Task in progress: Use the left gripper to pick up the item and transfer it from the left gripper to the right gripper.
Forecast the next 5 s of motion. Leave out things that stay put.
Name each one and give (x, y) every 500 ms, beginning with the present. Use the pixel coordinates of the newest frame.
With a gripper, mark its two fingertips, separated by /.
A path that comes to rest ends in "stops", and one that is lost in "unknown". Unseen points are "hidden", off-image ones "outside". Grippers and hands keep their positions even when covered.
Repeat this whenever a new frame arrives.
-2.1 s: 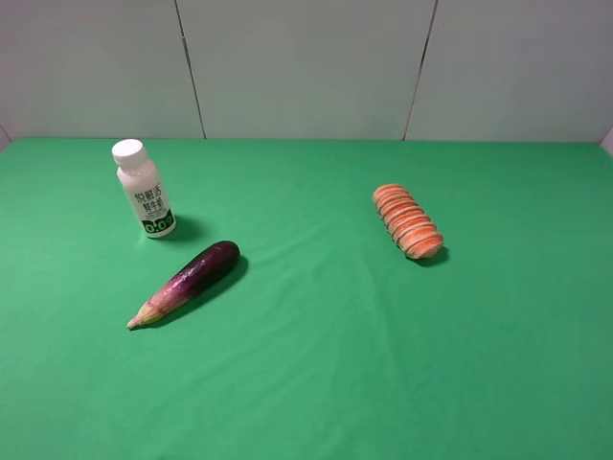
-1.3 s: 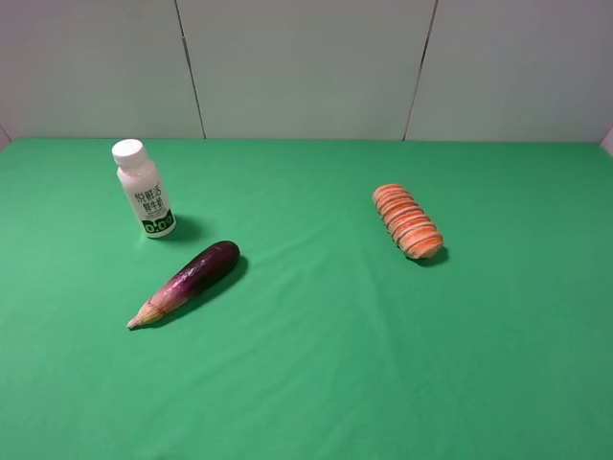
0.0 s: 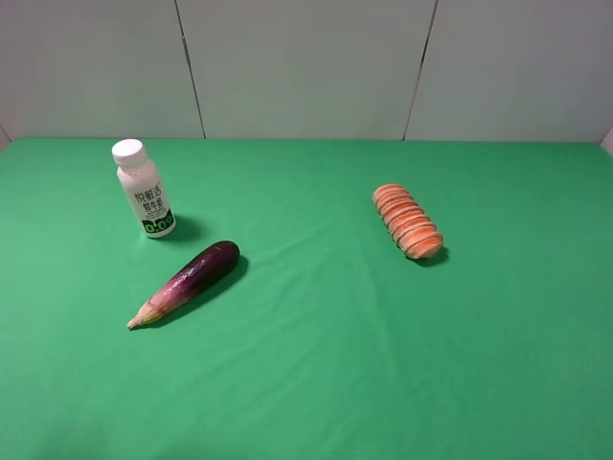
purple eggplant: (188, 283) (188, 283) (188, 283) (188, 283) (188, 283) (188, 283) (188, 283) (188, 284) (189, 285) (181, 274) (169, 239)
left gripper: outside outside (140, 303)/(129, 257) (171, 308)/(158, 267) (188, 320)/(166, 279) (192, 325)/(168, 285) (191, 324)/(168, 287) (187, 318)/(168, 289) (184, 311)/(168, 291) (173, 303)/(158, 283) (153, 273)/(141, 252)

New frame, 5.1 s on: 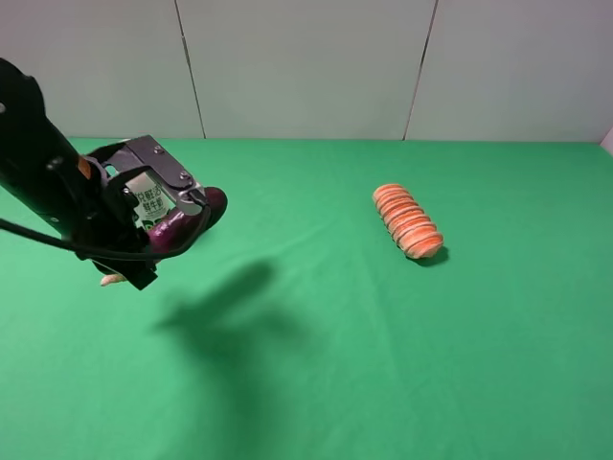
purple eggplant: (168, 234) (162, 217) (198, 181) (237, 150) (303, 158) (350, 158) (390, 162) (408, 175) (425, 197) (437, 191) (439, 190)
left gripper: (150, 268)/(138, 247) (136, 255)/(123, 233) (169, 220)/(156, 197) (204, 191)/(192, 166) (266, 195)/(254, 168) (310, 197)/(298, 169) (344, 202)/(332, 173) (358, 214)/(347, 184) (374, 235)/(364, 205) (386, 231)/(375, 200) (388, 229)/(377, 198)
right gripper: outside outside outside (604, 216)/(611, 259) (553, 165)/(607, 214) (519, 145)/(568, 197) (489, 126)/(528, 180) (481, 119)/(514, 171) (475, 137)/(511, 182) (474, 142)/(505, 188) (477, 151)/(500, 186)

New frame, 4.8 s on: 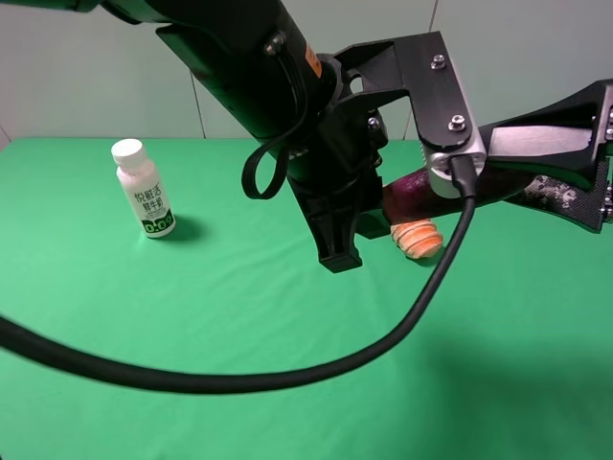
purple eggplant: (439, 191) (440, 190) (440, 190) (440, 189) (440, 189) (440, 189) (440, 192) (442, 198) (445, 202) (446, 207) (447, 210)
left gripper: (387, 230)/(376, 199) (389, 228)/(378, 198) (389, 228)/(378, 197) (398, 235)/(372, 193) (407, 243)/(366, 188) (409, 244)/(361, 183) (363, 231)/(319, 173) (270, 207)/(232, 149) (137, 205)/(97, 146) (20, 233)/(10, 181) outside
right gripper: (474, 143)/(503, 189) (481, 160)/(496, 182) (481, 162)/(496, 182) (481, 162)/(496, 182) (481, 163)/(496, 182) (481, 163)/(496, 182) (479, 167)/(495, 185) (480, 175)/(497, 193) (480, 180)/(497, 197) (480, 185)/(498, 202) (480, 188)/(498, 205)

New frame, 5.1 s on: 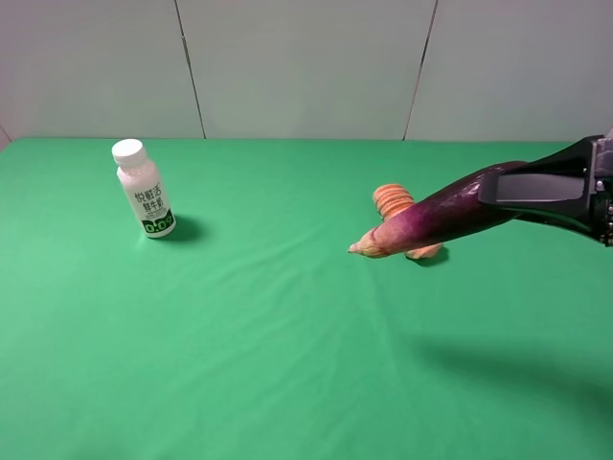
purple eggplant: (447, 211) (448, 216) (451, 221) (462, 254) (471, 273) (483, 285) (507, 281) (503, 282) (499, 282) (498, 284) (506, 290)
right gripper: (480, 189)/(498, 206) (480, 193)/(498, 210) (481, 199)/(499, 216) (487, 231)/(505, 244) (495, 248)/(514, 265) (506, 254)/(526, 275) (525, 242)/(554, 264) (514, 241)/(545, 260) (502, 239)/(535, 256) (494, 239)/(529, 253) (492, 242)/(528, 254)

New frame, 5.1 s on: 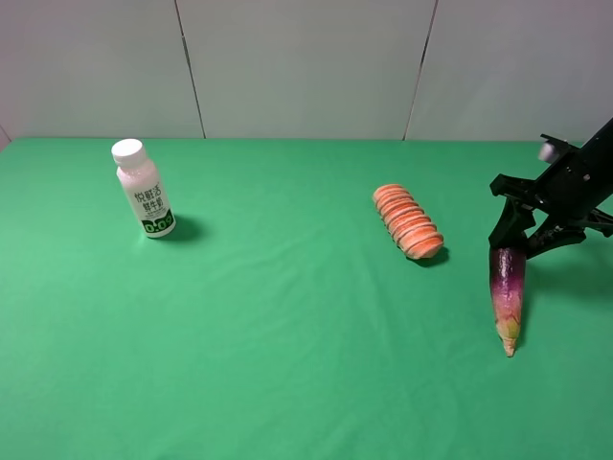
right gripper: (491, 242)/(528, 254) (481, 242)/(528, 254) (471, 242)/(528, 254) (467, 241)/(529, 254) (470, 233)/(535, 247) (486, 211)/(554, 225) outside outside outside outside outside

